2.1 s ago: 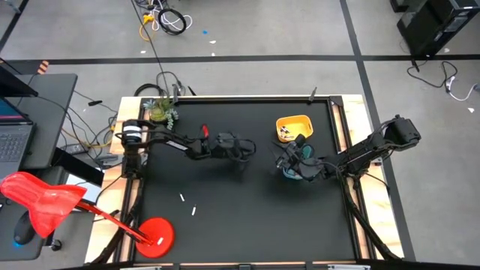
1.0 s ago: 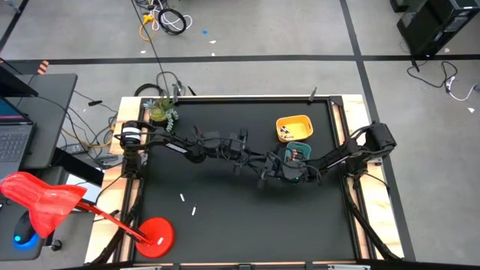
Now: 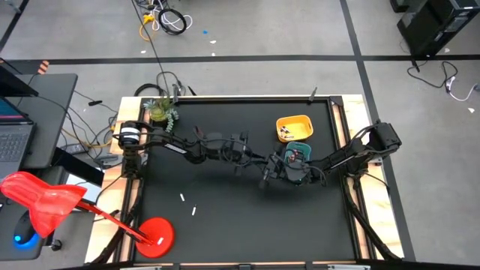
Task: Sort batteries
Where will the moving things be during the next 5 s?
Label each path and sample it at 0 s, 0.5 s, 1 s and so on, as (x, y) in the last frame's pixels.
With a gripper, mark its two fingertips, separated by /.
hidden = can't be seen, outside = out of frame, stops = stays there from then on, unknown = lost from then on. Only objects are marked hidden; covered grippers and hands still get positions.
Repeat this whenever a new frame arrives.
dark battery: (264, 160) (260, 160) (257, 161) hidden hidden hidden (295, 160) (295, 160) hidden hidden hidden
white battery: hidden hidden hidden hidden hidden hidden (234, 148) (242, 156) (250, 159) stops
left gripper: (265, 158)/(264, 161) (265, 153)/(262, 163) (265, 149)/(263, 162) (251, 141)/(250, 155) (239, 139)/(239, 151) (236, 142)/(236, 150) (232, 146)/(232, 150) (240, 154)/(240, 158) (249, 157)/(249, 160) stops
right gripper: (257, 158)/(253, 164) (258, 159)/(256, 163) (257, 159)/(256, 162) (278, 161)/(277, 164) (293, 161)/(290, 165) (293, 160)/(289, 165) (294, 159)/(288, 166) (263, 160)/(261, 166) (254, 158)/(251, 164) (253, 157)/(251, 162) (253, 157)/(252, 160)

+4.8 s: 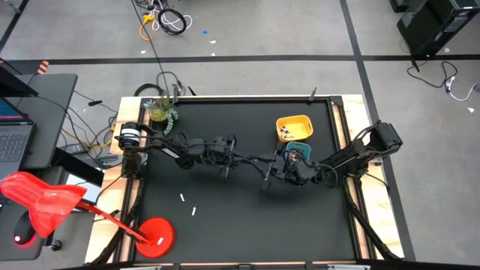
white battery: (253, 158) (255, 155) (257, 152) hidden hidden (286, 130) stops
left gripper: (252, 157)/(252, 160) (252, 154)/(252, 161) (252, 154)/(251, 165) (250, 159)/(250, 169) (238, 157)/(237, 167) (208, 151)/(205, 163) (202, 152)/(199, 163) (197, 153)/(193, 164) (194, 152)/(191, 163) (191, 151)/(189, 160) (194, 154)/(193, 157)
right gripper: (253, 156)/(251, 160) (255, 154)/(254, 157) (268, 144)/(267, 147) (285, 131)/(283, 135) (284, 131)/(281, 136) (277, 137)/(271, 147) (272, 144)/(267, 154) (266, 151)/(262, 160) stops

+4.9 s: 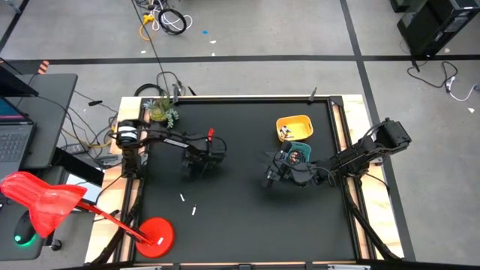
white battery: hidden hidden hidden (249, 160) (249, 160) (250, 160) (259, 151) hidden hidden hidden hidden
left gripper: (191, 154)/(190, 157) (206, 154)/(205, 157) (233, 158)/(232, 162) (244, 159)/(244, 162) (249, 159)/(249, 162) (250, 157)/(248, 163) (238, 154)/(237, 164) (231, 155)/(231, 167) (228, 158)/(226, 169) (221, 164)/(217, 175) (208, 176)/(201, 186)
right gripper: (263, 151)/(259, 161) (265, 148)/(260, 156) (251, 157)/(250, 166) (250, 157)/(249, 167) (250, 157)/(249, 164) (251, 158)/(250, 161) (260, 150)/(258, 153) (280, 137)/(278, 140) (290, 129)/(287, 134) (288, 131)/(284, 137) (276, 140)/(273, 145)

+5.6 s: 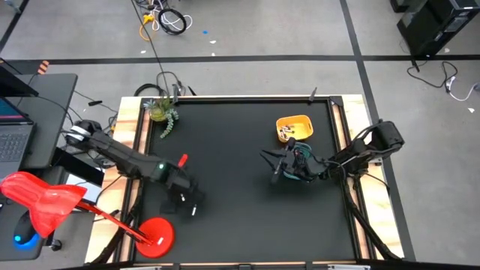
white battery: (181, 197) hidden hidden hidden (239, 167) (245, 160) (249, 153) (250, 152) hidden hidden hidden
left gripper: (192, 190)/(182, 199) (188, 193)/(177, 200) (186, 195)/(178, 200) (196, 190)/(193, 192) (226, 172)/(224, 175) (244, 158)/(243, 161) (248, 152)/(248, 155) (248, 151)/(248, 155) (244, 150)/(243, 159) (241, 151)/(240, 162) (228, 163)/(224, 173)
right gripper: (262, 150)/(259, 154) (262, 150)/(259, 154) (262, 150)/(259, 154) (260, 151)/(258, 156) (256, 153)/(254, 161) (251, 151)/(249, 163) (249, 150)/(247, 159) (254, 149)/(254, 152) (277, 138)/(276, 141) (292, 132)/(290, 136) (293, 130)/(288, 137)

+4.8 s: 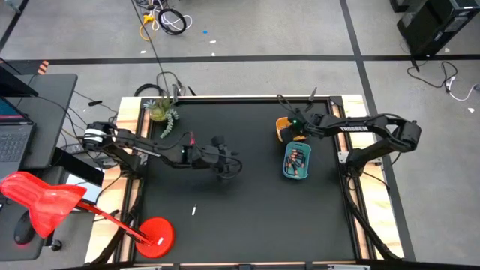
white battery with dark tip: (194, 210) (194, 210) (194, 210) hidden hidden hidden hidden hidden hidden (266, 185) (266, 184)
left gripper: (239, 153)/(238, 164) (210, 178)/(204, 188) (207, 189)/(198, 197) (202, 202)/(191, 205) (200, 209)/(189, 208) (199, 211)/(190, 209) (197, 210)/(193, 209) (207, 206)/(203, 204) (236, 195)/(234, 196) (265, 184)/(265, 187) (265, 183)/(265, 186)
right gripper: (295, 131)/(291, 137) (289, 127)/(283, 137) (275, 139)/(271, 145) (274, 143)/(270, 149) (272, 147)/(269, 154) (272, 149)/(270, 157) (273, 152)/(271, 161) (273, 160)/(272, 172) (269, 170)/(269, 181) (265, 181)/(265, 191) (265, 182)/(266, 188)

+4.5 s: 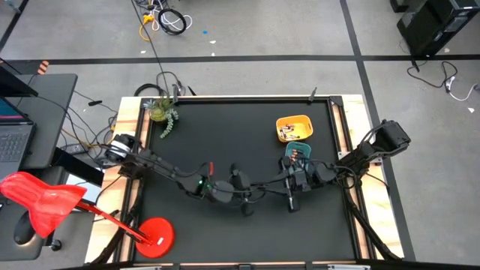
white battery with dark tip: (266, 185) (266, 184) (266, 181) (266, 172) hidden hidden hidden (295, 133) stops
left gripper: (265, 184)/(265, 187) (265, 183)/(265, 186) (262, 178)/(265, 187) (251, 169)/(259, 182) (237, 164)/(242, 177) (238, 161)/(242, 174) (224, 163)/(228, 176) (206, 154)/(207, 164) (201, 147)/(200, 150) stops
right gripper: (265, 181)/(265, 191) (265, 182)/(266, 188) (266, 180)/(266, 183) (271, 165)/(271, 168) (290, 143)/(289, 146) (295, 130)/(293, 135) (296, 126)/(293, 135) (299, 124)/(298, 130) (309, 131)/(310, 136) stops

